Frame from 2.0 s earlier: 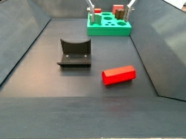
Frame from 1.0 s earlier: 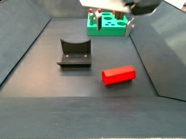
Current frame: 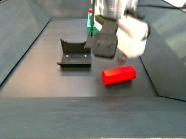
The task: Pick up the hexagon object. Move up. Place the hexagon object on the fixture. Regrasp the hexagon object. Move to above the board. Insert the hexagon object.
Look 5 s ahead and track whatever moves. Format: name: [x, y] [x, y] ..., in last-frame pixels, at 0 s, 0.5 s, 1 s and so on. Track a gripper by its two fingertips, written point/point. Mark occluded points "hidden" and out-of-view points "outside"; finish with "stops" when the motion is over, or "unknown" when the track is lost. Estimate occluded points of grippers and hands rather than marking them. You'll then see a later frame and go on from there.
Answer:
red hexagonal prism: [119, 75] [119, 75] [119, 75] [118, 75] [116, 76] [116, 74] [119, 66] [122, 52] [127, 35] [113, 15] [98, 5]
gripper: [106, 50]/[119, 64] [114, 59]/[125, 75] [115, 67]/[124, 85] [116, 76]/[119, 84] [114, 75]/[117, 83] [113, 76]/[117, 84] [115, 66]/[120, 74] [117, 54]/[122, 62] [121, 37]/[127, 44] [109, 21]/[116, 26] [93, 7]/[102, 10]

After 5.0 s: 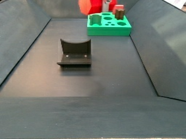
red hexagonal prism: [98, 5] [88, 9] [79, 13] [76, 17] [74, 22] [76, 44] [76, 47] stops
gripper: [93, 7]/[102, 10] [84, 3]/[94, 5] [75, 14]/[87, 16] [66, 18]/[79, 18] [69, 25]/[80, 24] [71, 44]/[81, 44] [71, 51]/[80, 51] [65, 51]/[86, 51] [62, 38]/[84, 37] [60, 23]/[84, 22] [61, 5]/[85, 3]

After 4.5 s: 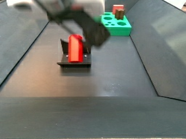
gripper: [60, 23]/[84, 22] [61, 5]/[85, 3] [61, 5]/[85, 3] [61, 7]/[85, 4] [61, 6]/[86, 4] [61, 4]/[87, 4] [61, 4]/[88, 2] [63, 11]/[88, 9] [66, 29]/[89, 27] [67, 43]/[88, 41] [66, 48]/[87, 46]

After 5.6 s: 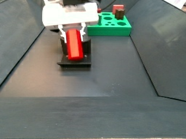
red hexagonal prism: [75, 45] [69, 31] hidden hidden hidden hidden hidden hidden hidden hidden [111, 0]
gripper: [70, 44]/[80, 43] [64, 29]/[75, 28] [57, 12]/[69, 12] outside outside outside outside outside outside outside outside

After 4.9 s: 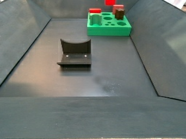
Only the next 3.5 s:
red hexagonal prism: [110, 0] [116, 2] [118, 5] [121, 9] [123, 12] [123, 13] [122, 14] [122, 16]
gripper: outside outside [116, 2]/[123, 3] [118, 6]/[124, 6] [120, 8]/[126, 9] [119, 11]/[126, 12] [119, 12]/[126, 12] [118, 13]/[125, 13]

